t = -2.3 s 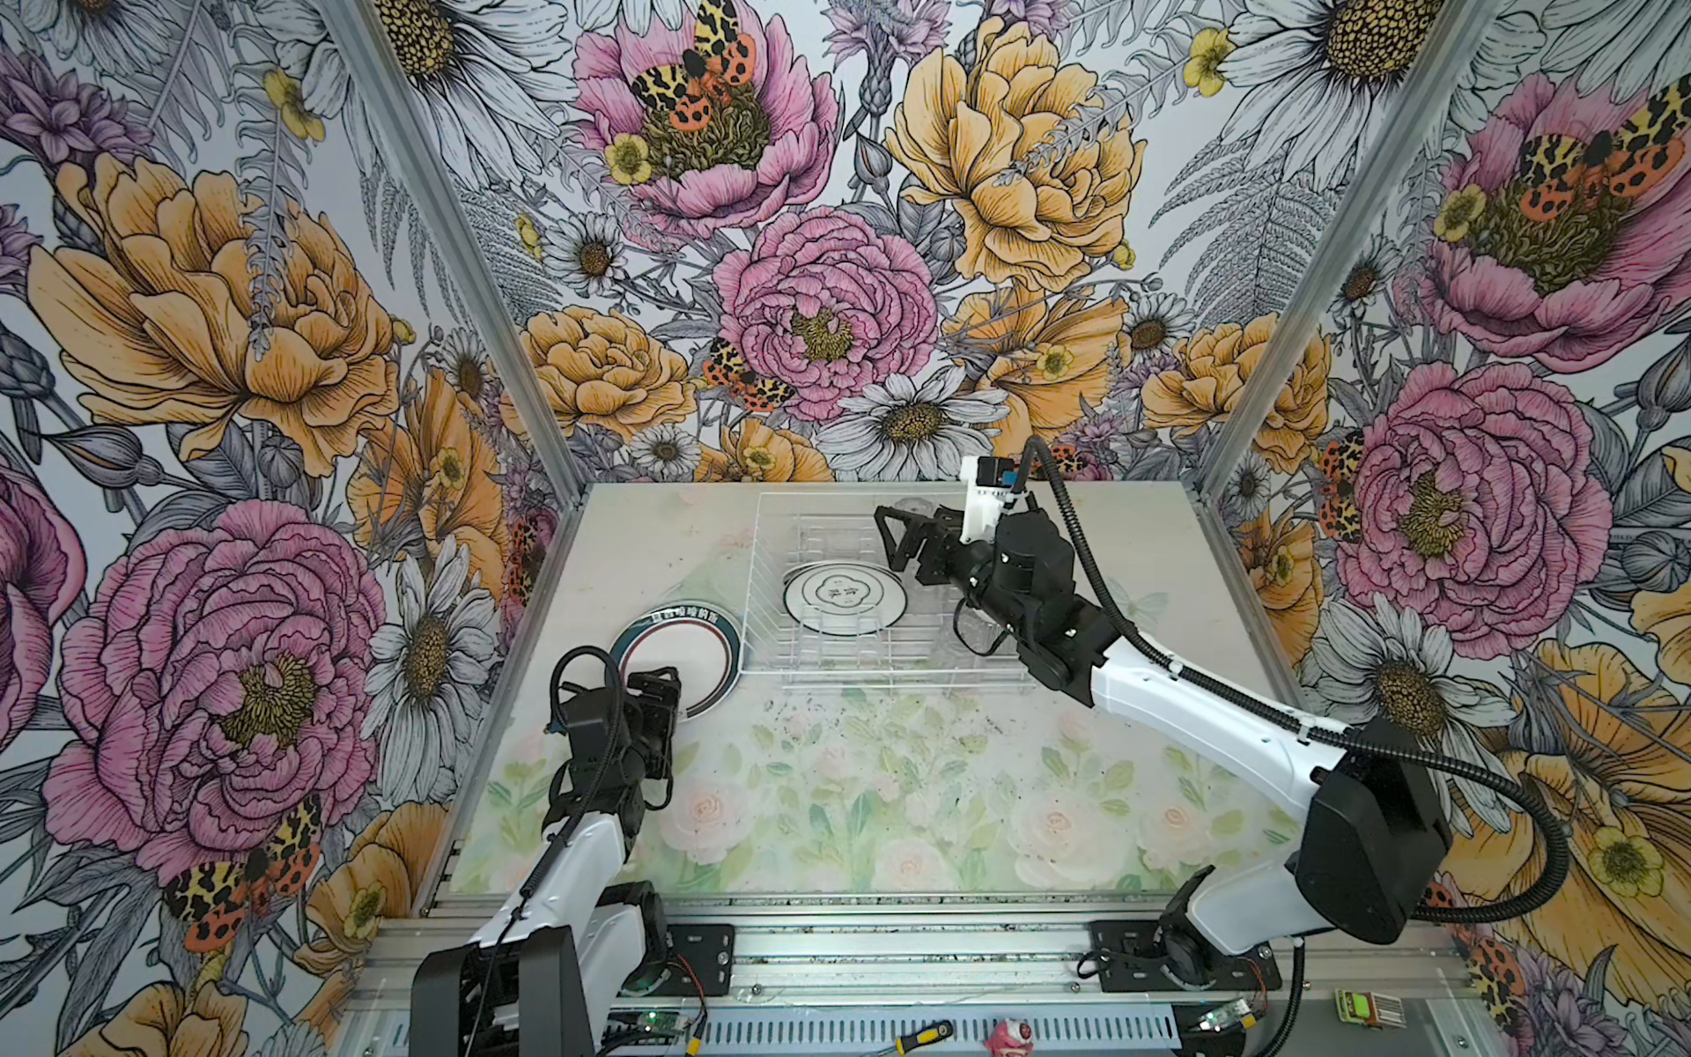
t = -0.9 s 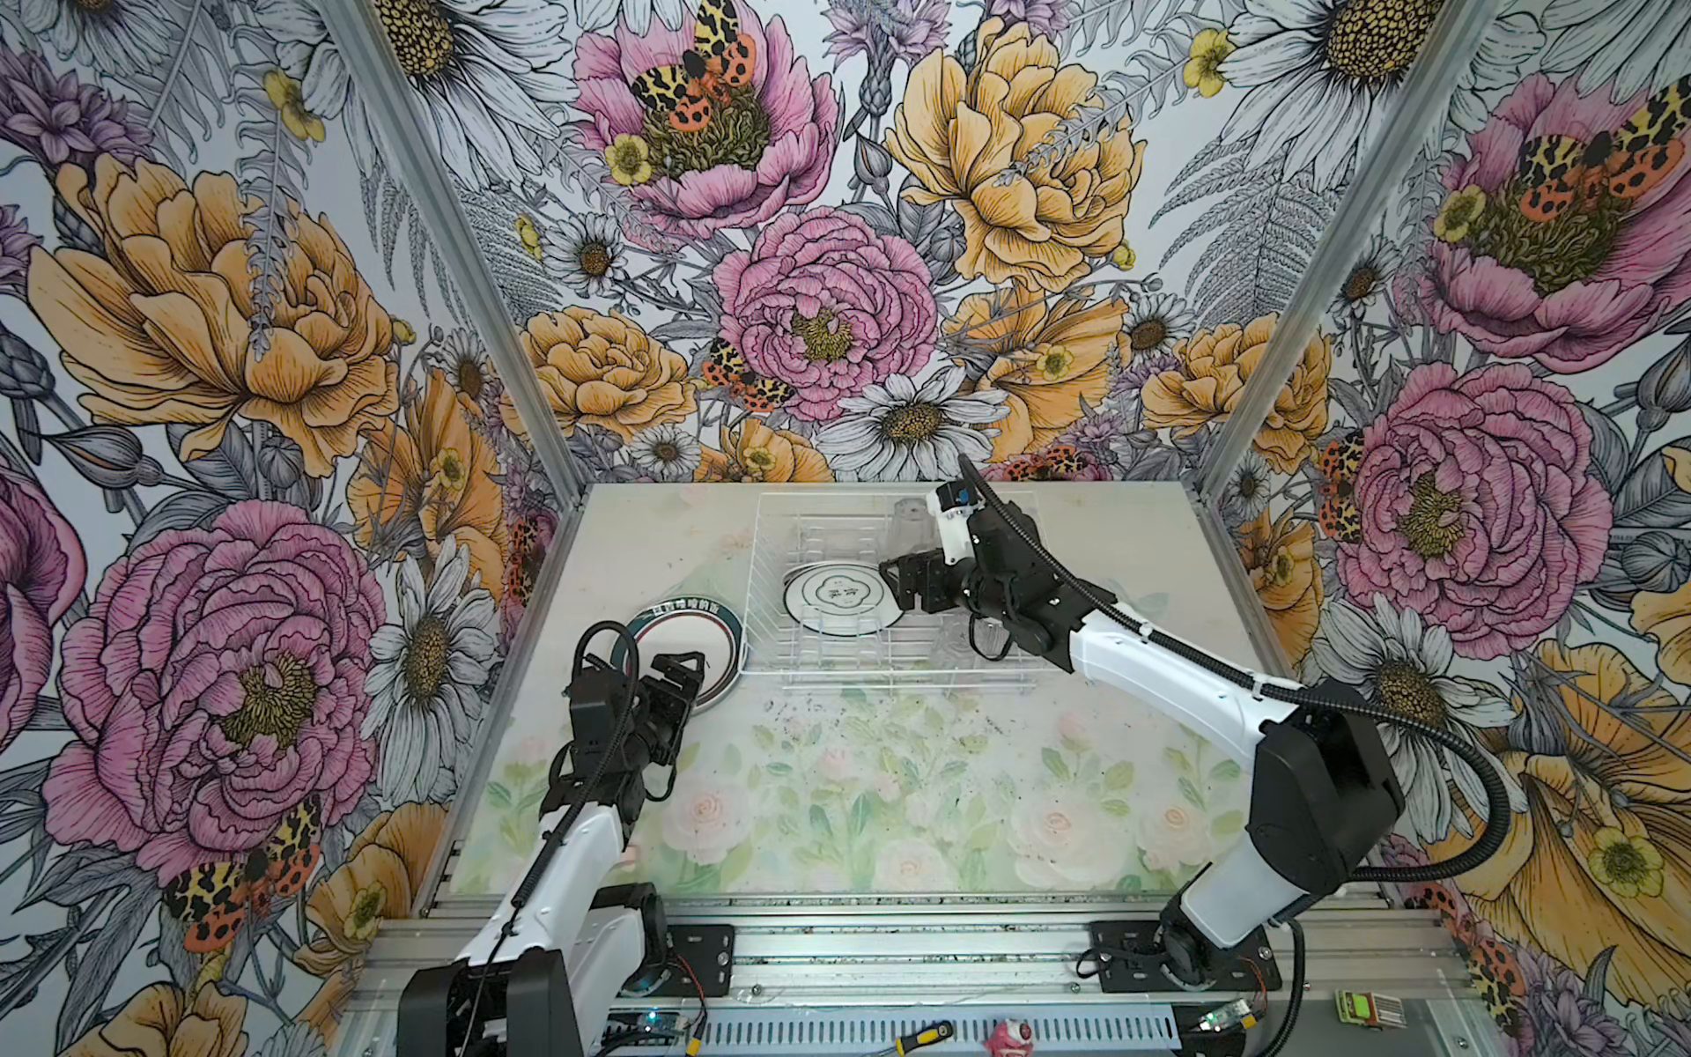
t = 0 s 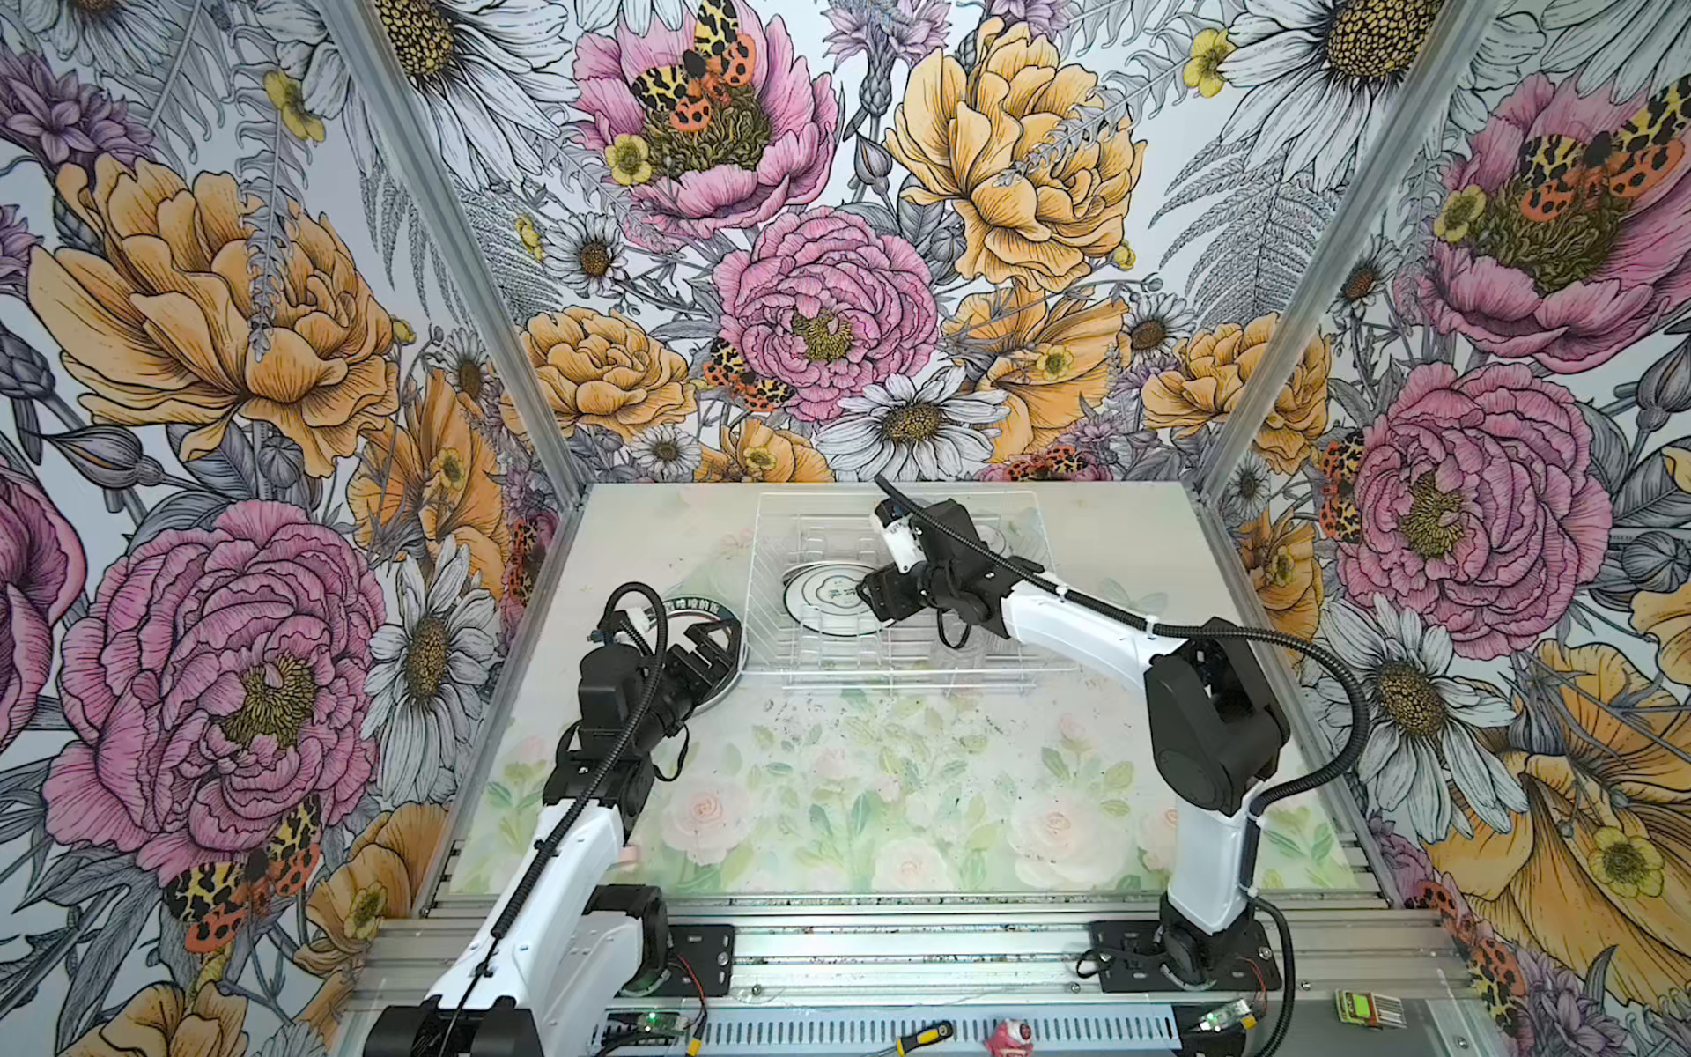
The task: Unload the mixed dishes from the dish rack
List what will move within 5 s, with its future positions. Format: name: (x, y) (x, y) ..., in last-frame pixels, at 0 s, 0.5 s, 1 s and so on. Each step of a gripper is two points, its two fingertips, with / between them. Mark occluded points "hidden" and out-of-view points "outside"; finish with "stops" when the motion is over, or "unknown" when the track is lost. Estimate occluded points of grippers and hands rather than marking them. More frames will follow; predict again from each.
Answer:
white plate with black emblem: (843, 597) (840, 597) (838, 595) (832, 599) (828, 597) (833, 571) (835, 549) (840, 540) (845, 525) (864, 498) (862, 471)
robot's left gripper: (704, 664)/(737, 624) (708, 666)/(742, 627) (708, 668)/(742, 630) (710, 672)/(744, 635) (712, 673)/(746, 636) (714, 677)/(748, 639) (722, 677)/(756, 640) (735, 656)/(770, 619) (740, 559)/(771, 527) (786, 530)/(813, 508) (855, 540)/(863, 529)
robot's right gripper: (857, 591)/(895, 572) (858, 590)/(887, 574) (855, 611)/(880, 596) (864, 604)/(881, 595) (880, 604)/(886, 601) (890, 586)/(893, 585) (892, 576)/(895, 575) (892, 573)/(895, 572) (896, 565)/(899, 565) (912, 544)/(915, 544) (900, 524)/(903, 524)

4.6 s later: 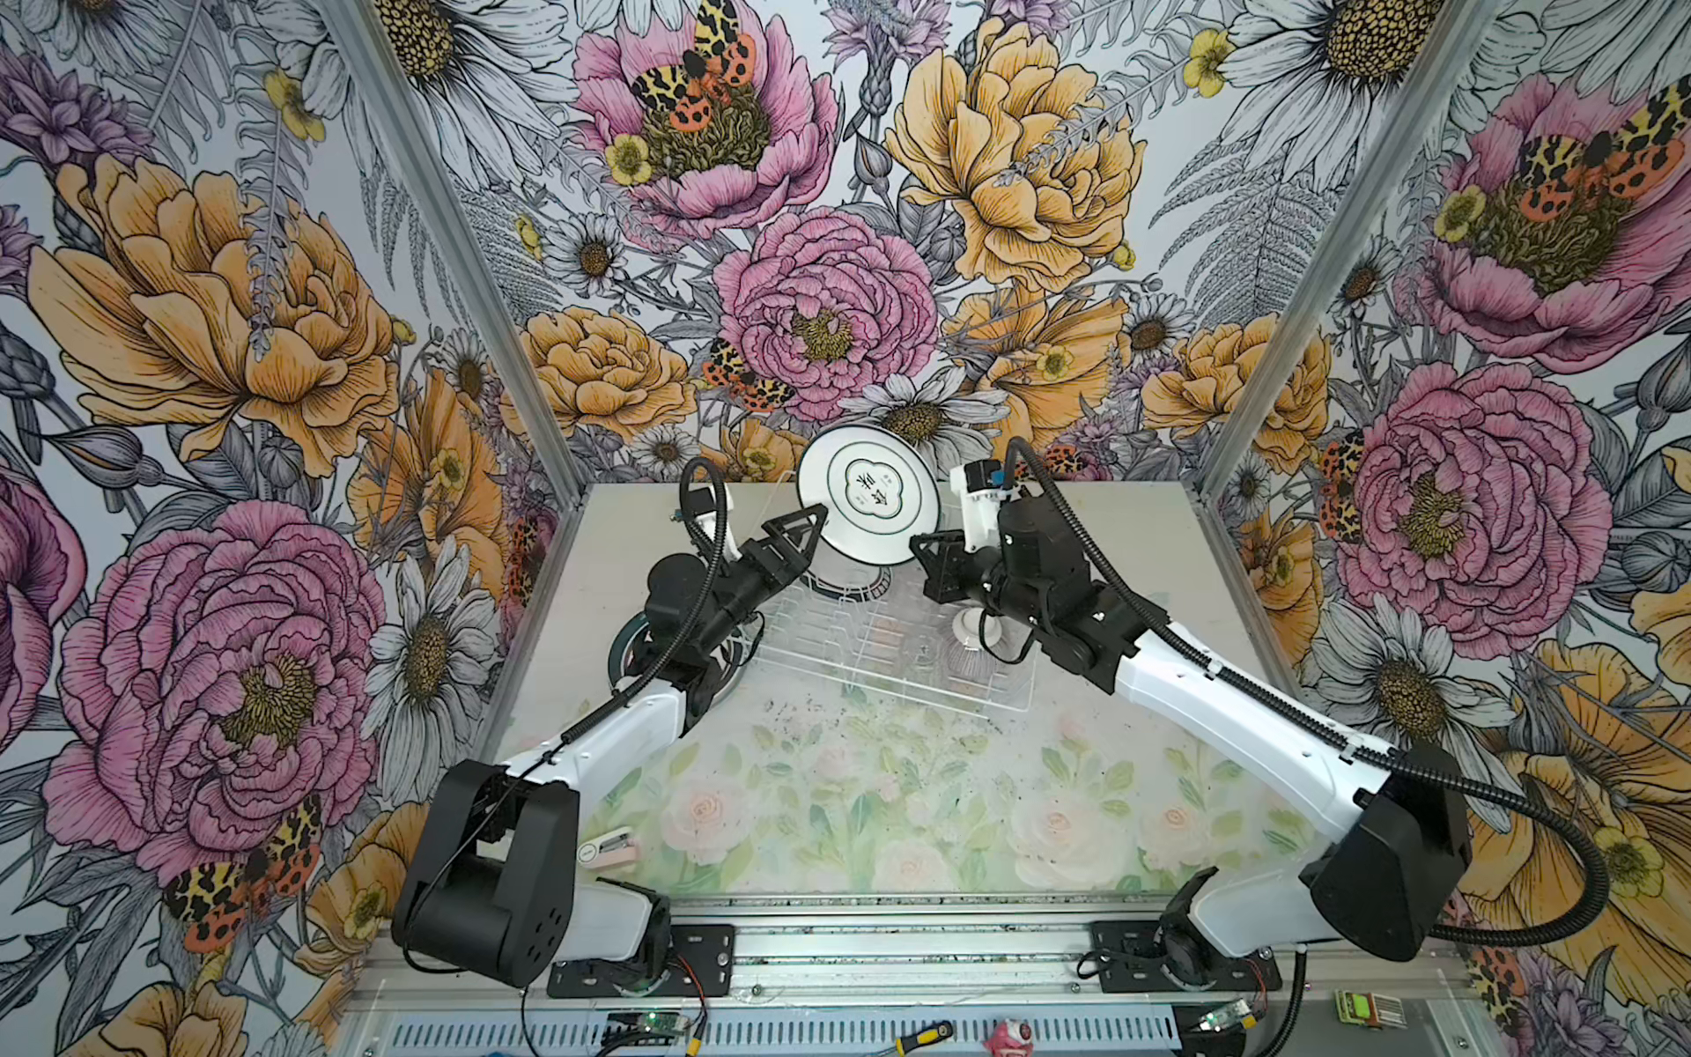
white plate with black emblem: (867, 494) (861, 468) (856, 468) (850, 474) (844, 480) (847, 480) (849, 485) (842, 486) (793, 504) (720, 535) (646, 565)
robot's left gripper: (801, 530)/(825, 510) (856, 538)/(863, 528) (853, 532)/(858, 525) (843, 532)/(848, 526) (839, 530)/(841, 527) (837, 527)/(837, 526) (835, 534)/(836, 533) (832, 536)/(833, 535) (760, 522)/(760, 521) (669, 555)/(669, 553) (640, 607)/(640, 604)
robot's right gripper: (911, 542)/(914, 542) (900, 522)/(903, 522) (898, 521)/(900, 522) (887, 533)/(890, 533) (881, 537)/(883, 537) (874, 536)/(889, 538) (862, 530)/(897, 534) (865, 526)/(909, 531) (969, 538)/(1027, 551) (984, 551)/(1044, 566) (1009, 557)/(1068, 575)

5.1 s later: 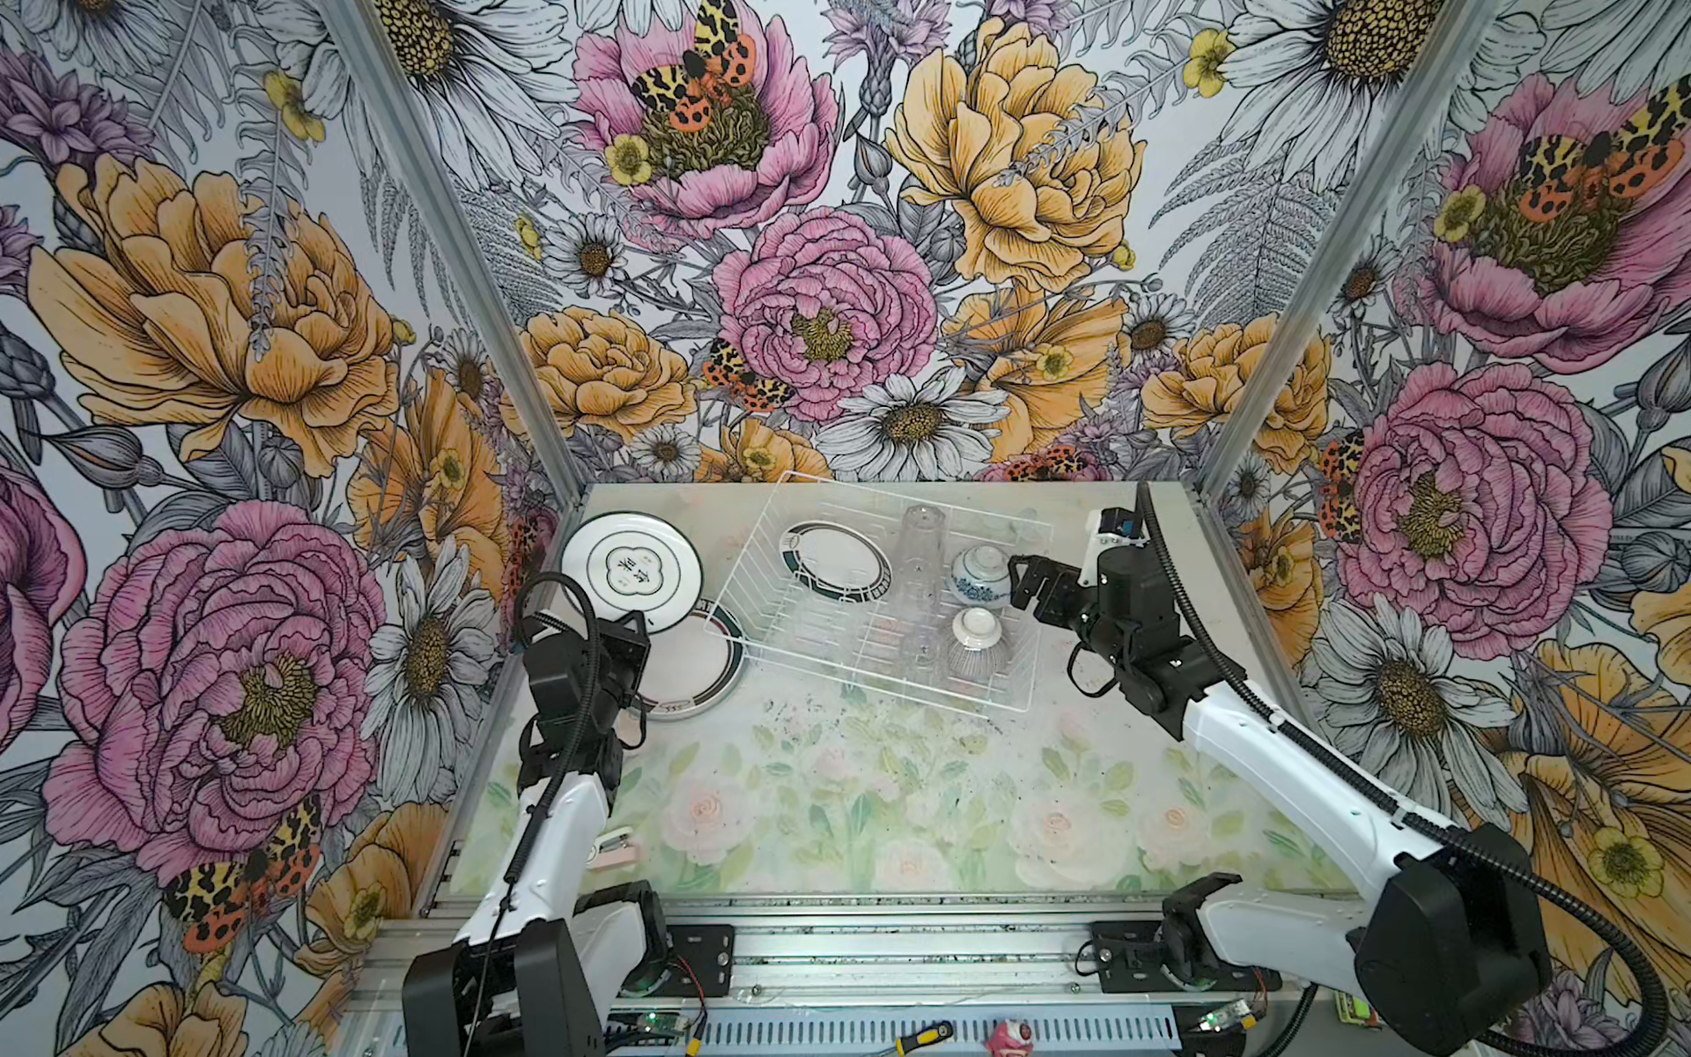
white plate with black emblem: (631, 571) (643, 614) (656, 646) (671, 661) stops
white wire dish rack: (883, 597) (883, 597) (883, 597) (883, 597) (883, 597) (883, 597) (883, 597) (883, 597) (883, 597) (897, 591) (922, 583)
small white bowl: (978, 629) (978, 629) (978, 629) (978, 629) (978, 629) (978, 629) (978, 629) (978, 629) (978, 629) (990, 620) (1013, 608)
clear glass: (922, 642) (922, 642) (922, 642) (922, 642) (922, 642) (922, 642) (922, 642) (922, 642) (922, 642) (939, 638) (964, 628)
robot's left gripper: (638, 618)/(638, 615) (646, 664)/(648, 661) (659, 688)/(660, 685) (666, 699)/(672, 689) (664, 712)/(685, 677) (661, 715)/(696, 664) (657, 719)/(695, 667) (661, 685)/(701, 637) (663, 669)/(703, 625) stops
robot's right gripper: (1012, 561)/(1071, 579) (1021, 572)/(1079, 590) (1021, 577)/(1079, 594) (1021, 577)/(1078, 595) (1022, 577)/(1079, 595) (1025, 577)/(1082, 595) (1030, 578)/(1087, 597) (1031, 604)/(1077, 619) (1029, 625)/(1049, 632) (1045, 608)/(1051, 610) (1069, 586)/(1086, 594)

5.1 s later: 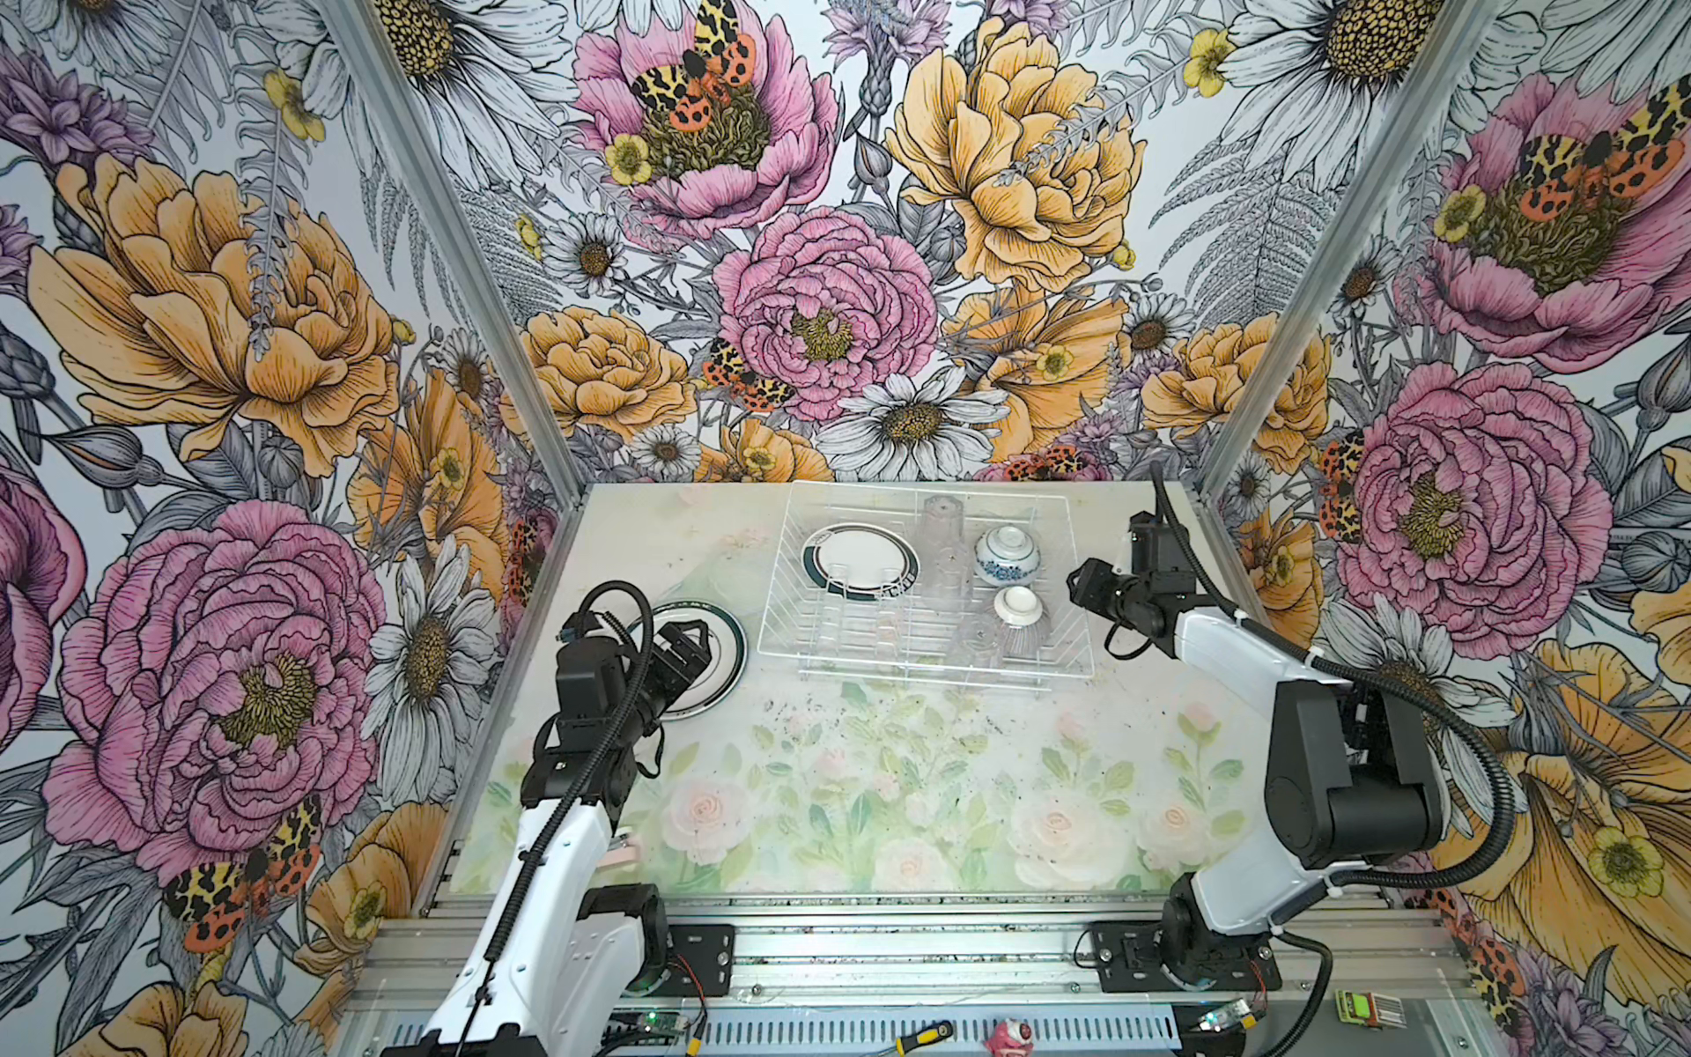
plate with green and red rim: (859, 560) (859, 560) (859, 560) (858, 561) (853, 565) (847, 556) (884, 531) (927, 544) (958, 503) (955, 478) (932, 465)
robot's left gripper: (663, 670)/(703, 626) (682, 670)/(722, 629) (703, 672)/(742, 632) (704, 673)/(743, 632) (703, 672)/(742, 632) (704, 668)/(742, 627) (715, 637)/(755, 601) (739, 566)/(781, 537) (787, 490)/(828, 470) (853, 485)/(872, 479) (847, 480)/(855, 475)
robot's right gripper: (1068, 579)/(1093, 591) (1008, 554)/(1042, 560) (901, 538)/(932, 535) (884, 536)/(910, 530) (872, 551)/(889, 542) (879, 554)/(884, 550) (926, 500)/(929, 499) (983, 552)/(986, 551) (1036, 534)/(1038, 534) (1023, 487)/(1026, 487) (987, 482)/(990, 483)

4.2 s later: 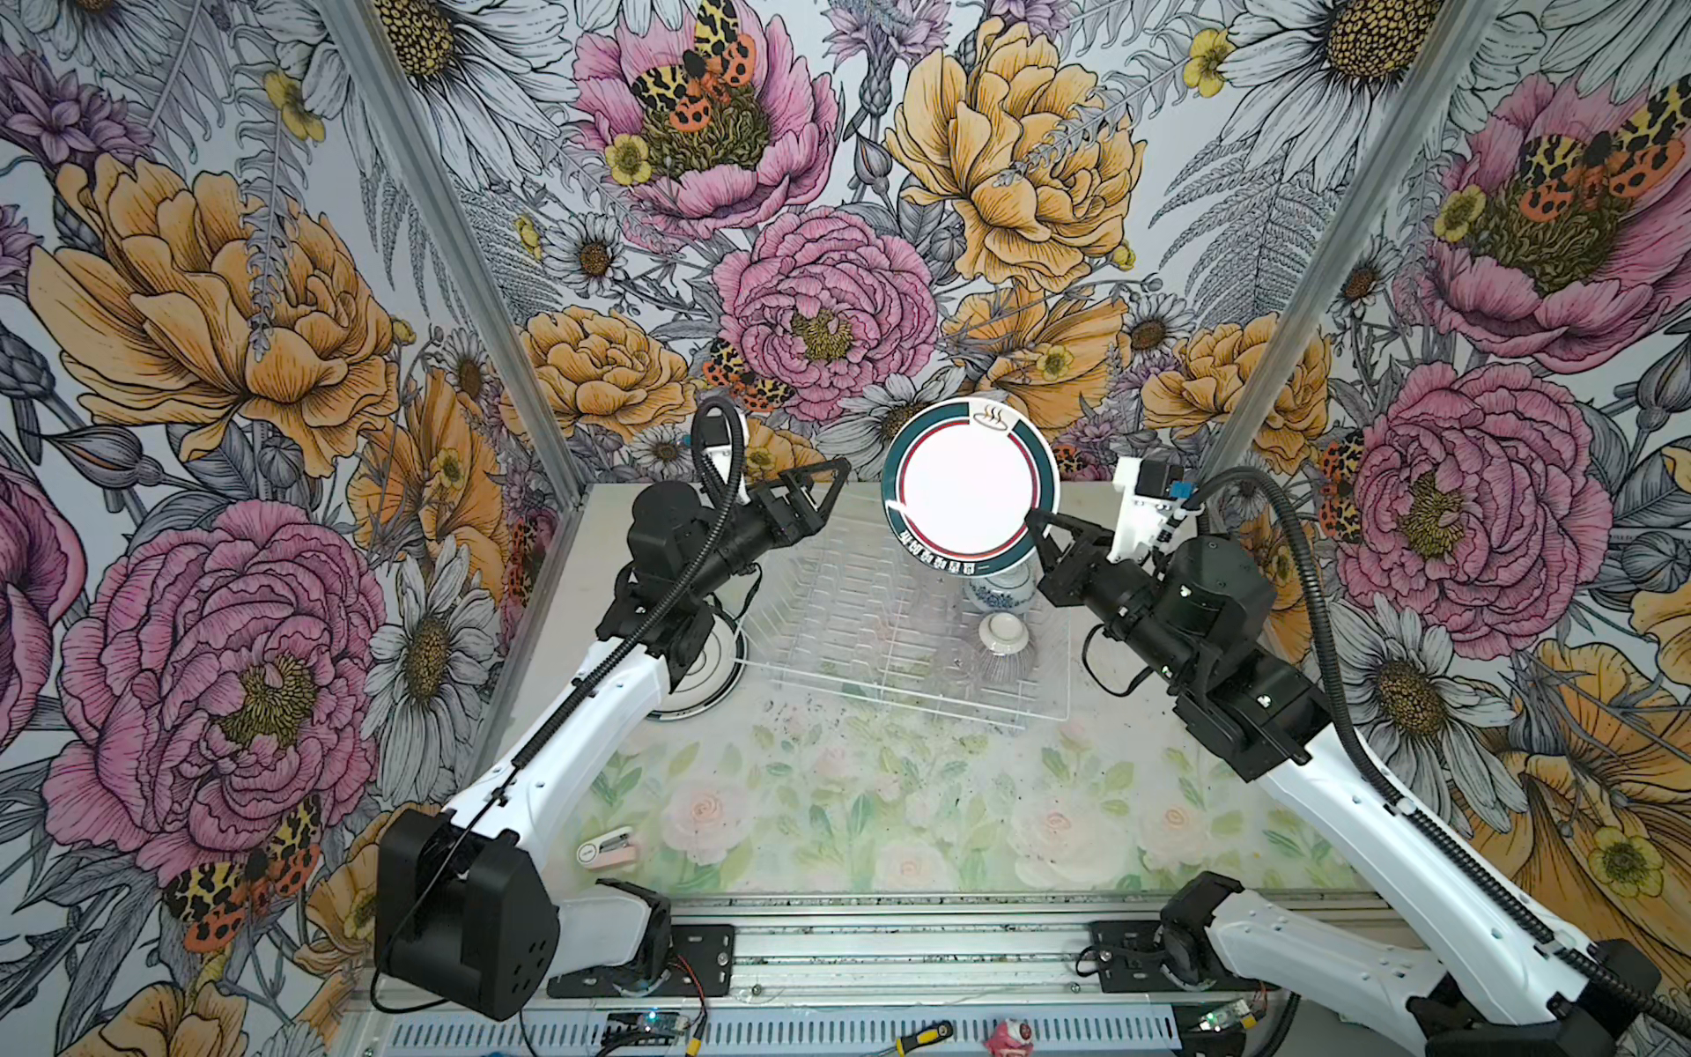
plate with green and red rim: (970, 486) (946, 473) (923, 460) (901, 450) (892, 453) (894, 461) (883, 465) (769, 486) (720, 532) (695, 575) (687, 616)
robot's left gripper: (813, 477)/(848, 465) (849, 489)/(863, 482) (843, 482)/(850, 477) (840, 478)/(844, 474) (843, 481)/(843, 480) (845, 488)/(846, 487) (836, 491)/(837, 490) (730, 521)/(731, 519) (687, 566)/(689, 563) (653, 614)/(654, 611) (643, 658)/(644, 655)
robot's right gripper: (1031, 514)/(1033, 514) (1009, 481)/(1011, 481) (982, 480)/(984, 481) (954, 475)/(956, 476) (950, 477)/(952, 477) (941, 475)/(960, 480) (934, 477)/(979, 487) (936, 488)/(987, 498) (941, 507)/(993, 517) (949, 510)/(1000, 519) (957, 522)/(1008, 531)

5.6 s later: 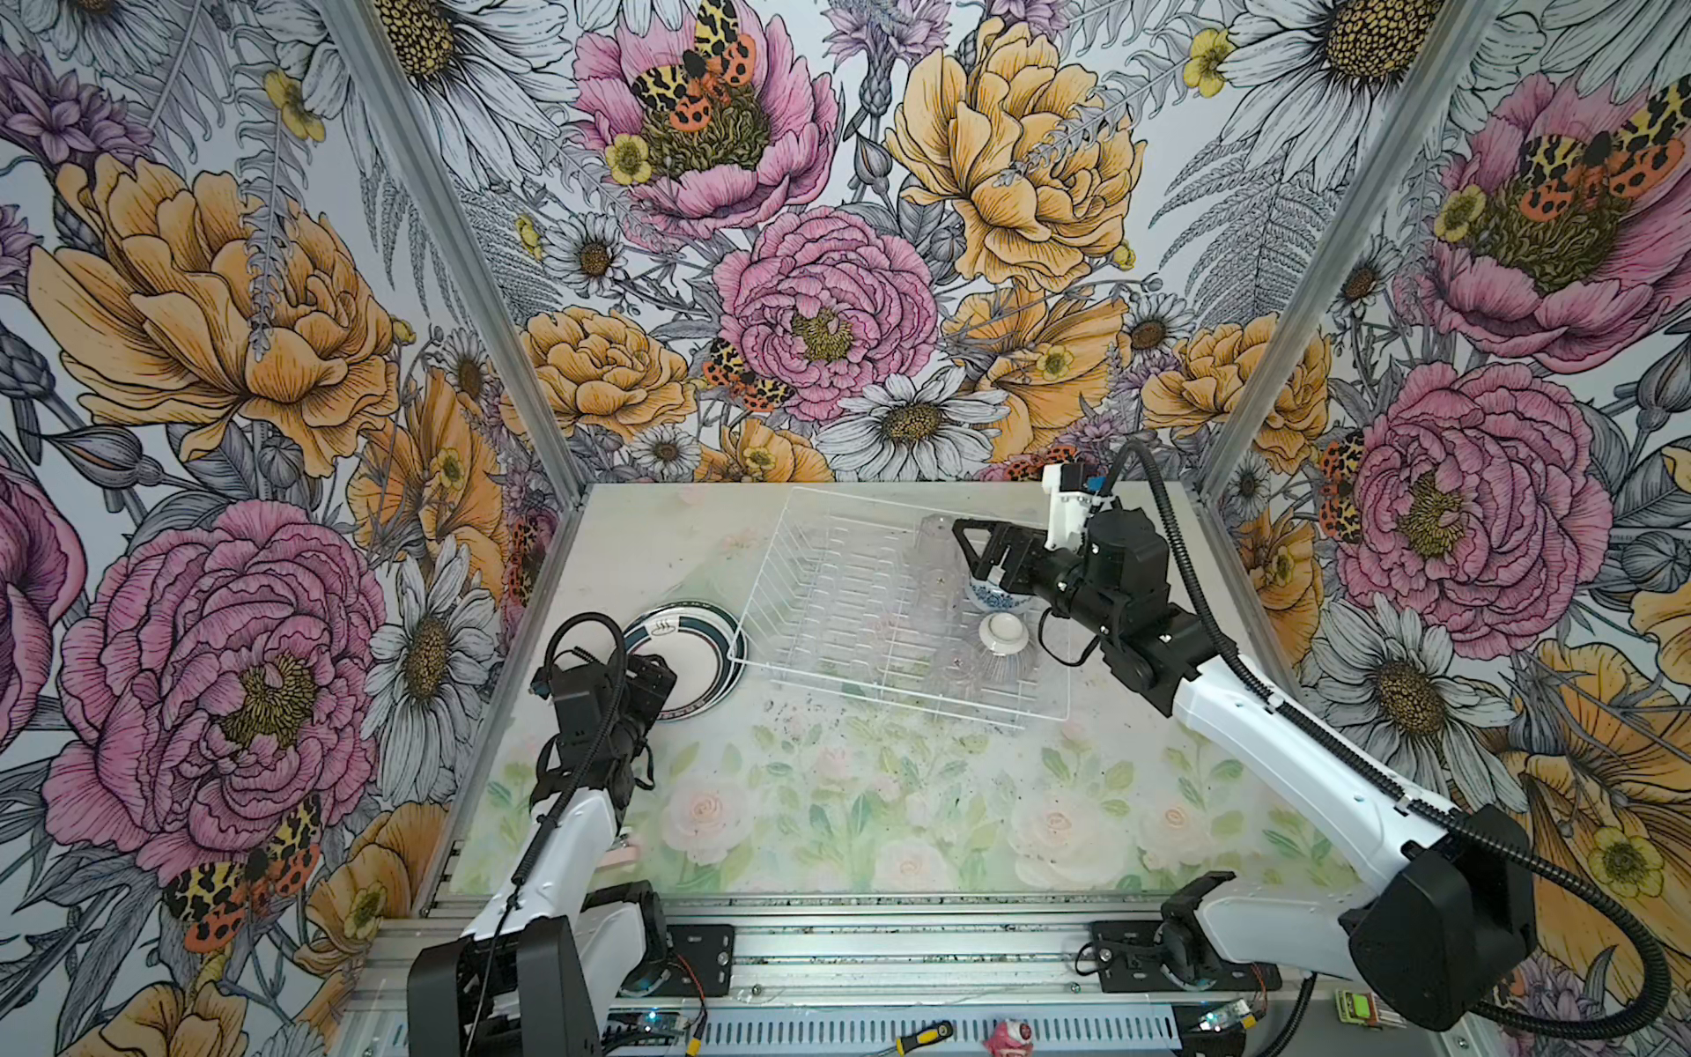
clear glass: (935, 595) (935, 595) (935, 595) (935, 595) (935, 595) (935, 595) (935, 594) (932, 589) (928, 567) stops
robot's left gripper: (630, 714)/(660, 660) (641, 713)/(672, 658) (644, 680)/(677, 628) (647, 680)/(681, 629) (664, 637)/(700, 591) (710, 621)/(755, 588) (737, 636)/(788, 607) (740, 636)/(791, 608) (789, 629)/(839, 608) (862, 578)/(894, 569) (906, 551)/(921, 547)
robot's right gripper: (958, 524)/(1008, 534) (948, 549)/(1001, 557) (925, 602)/(979, 598) (929, 599)/(985, 594) (923, 596)/(978, 588) (922, 590)/(968, 583) (922, 588)/(964, 583) (920, 592)/(960, 592) (935, 558)/(973, 565) stops

